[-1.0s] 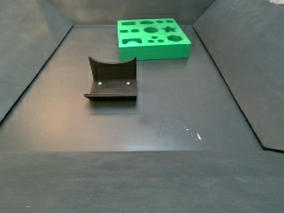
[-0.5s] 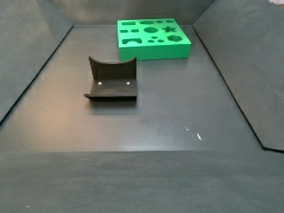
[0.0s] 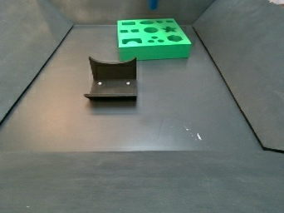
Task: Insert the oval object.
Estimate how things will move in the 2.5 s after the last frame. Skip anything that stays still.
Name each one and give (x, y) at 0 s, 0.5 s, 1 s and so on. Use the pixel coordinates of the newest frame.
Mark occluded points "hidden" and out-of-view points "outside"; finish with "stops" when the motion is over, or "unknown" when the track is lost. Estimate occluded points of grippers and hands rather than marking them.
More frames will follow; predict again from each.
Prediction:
blue oval peg: (153, 4) (151, 6) (151, 7) (147, 8) (144, 11) (147, 12)

